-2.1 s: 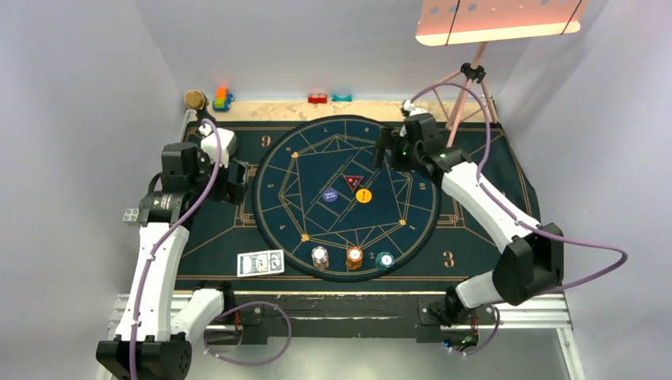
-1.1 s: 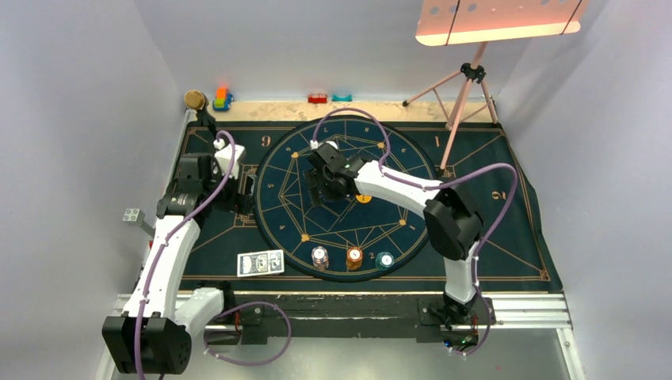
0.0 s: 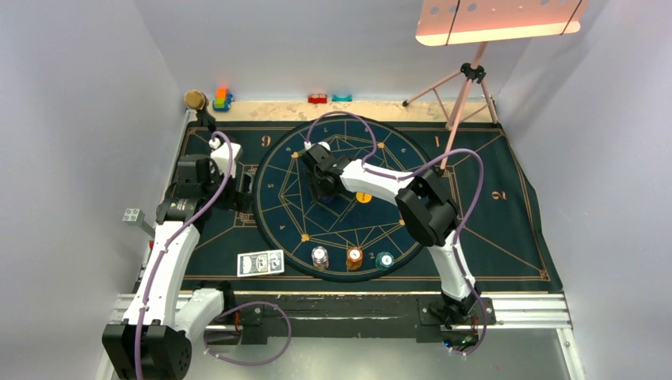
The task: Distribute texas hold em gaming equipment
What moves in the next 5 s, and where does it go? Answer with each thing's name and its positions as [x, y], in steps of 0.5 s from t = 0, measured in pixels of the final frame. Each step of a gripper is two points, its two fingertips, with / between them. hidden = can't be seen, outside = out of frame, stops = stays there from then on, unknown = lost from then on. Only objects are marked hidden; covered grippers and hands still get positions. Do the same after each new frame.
blue round blind button: [328, 196] [301, 204] [270, 211] [260, 213] stops
red and black triangular marker: hidden hidden [353, 182] [353, 182] [353, 182] [355, 182] [371, 186] [392, 205] [394, 206] [394, 206] [400, 211]
right gripper: [319, 200]/[336, 194] [293, 208]/[310, 201] [278, 206]/[297, 200] [302, 191]/[324, 187] [345, 184]/[367, 187] [343, 182]/[365, 186] [363, 184]/[381, 185] [397, 203]/[413, 204] [402, 202]/[421, 204] [387, 203]/[407, 204] [390, 208]/[410, 210]

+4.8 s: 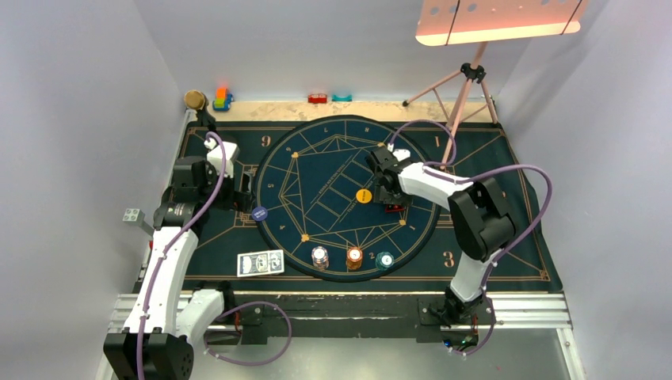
red and black triangular marker: [394, 206] [411, 220] [424, 233] [424, 233] [424, 233] [424, 233] [424, 233] hidden hidden hidden hidden
yellow round blind button: [363, 195] [363, 195] [363, 195] hidden hidden hidden hidden [344, 151] stops
right gripper: [383, 204]/[403, 205] [402, 215]/[422, 217] [397, 217]/[417, 217] [356, 200]/[376, 199] [351, 187]/[370, 185] [346, 174]/[364, 172] [340, 171]/[362, 169] [322, 220]/[340, 212] [310, 255]/[330, 246] [309, 262]/[330, 254] [312, 262]/[330, 254]

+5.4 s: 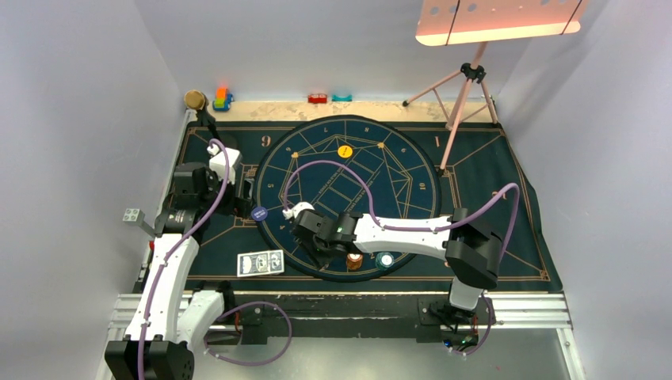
right gripper: [314, 262]/[330, 255] [307, 245]/[322, 237] [289, 228]/[304, 221] [280, 223]/[296, 215] [289, 227]/[307, 218] [299, 231]/[318, 220] [308, 261]/[329, 251] [311, 266]/[330, 256] stops

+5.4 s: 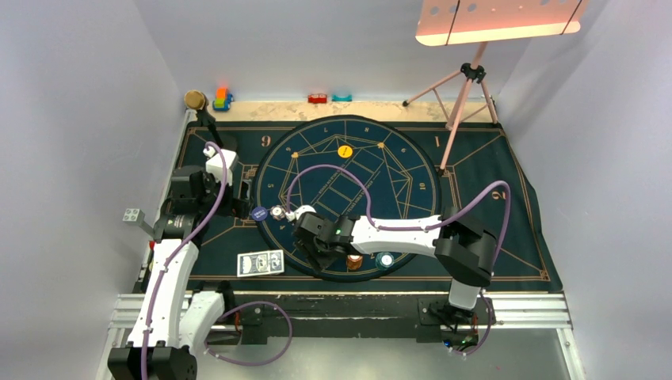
right gripper: [314, 267]/[330, 258] [314, 260]/[330, 252] [315, 253]/[331, 245] [333, 206]/[349, 201] [361, 151]/[378, 148] [358, 153]/[379, 150] [353, 162]/[376, 158] [333, 206]/[356, 200] [313, 251]/[335, 241] [310, 265]/[330, 255] [312, 268]/[331, 258]

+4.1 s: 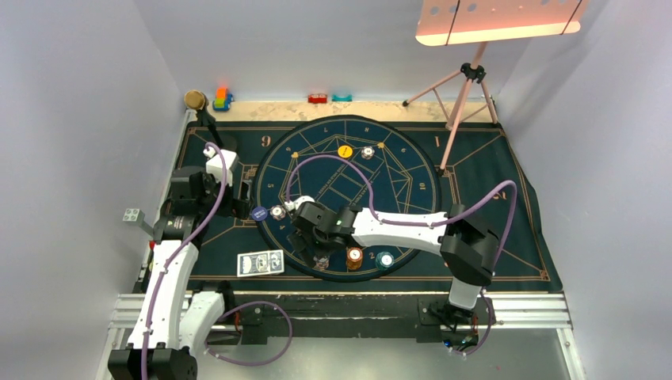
small stack of white poker chips: [321, 258] hidden hidden hidden hidden hidden hidden [402, 234] hidden hidden hidden
right gripper: [308, 262]/[330, 252] [310, 266]/[330, 256] [313, 269]/[331, 259] [314, 268]/[331, 259] [315, 268]/[331, 259] [335, 259]/[351, 253] [361, 247]/[378, 245] [387, 236]/[405, 237] [381, 241]/[400, 240] [363, 251]/[384, 246] [345, 261]/[368, 252]

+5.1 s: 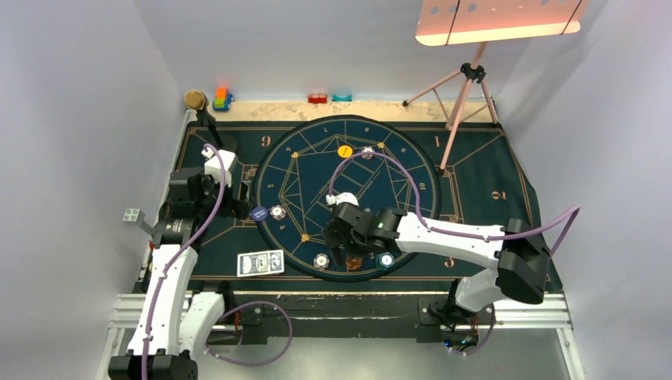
small stack of orange poker chips: [355, 255] hidden hidden hidden hidden hidden hidden hidden [288, 226] stops
right gripper: [340, 263]/[363, 254] [345, 263]/[363, 255] [347, 262]/[363, 255] [342, 257]/[358, 250] [318, 247]/[334, 240] [295, 237]/[310, 230] [290, 236]/[306, 228] [310, 245]/[329, 236] [330, 254]/[352, 244] [339, 263]/[362, 253] [343, 267]/[363, 258]

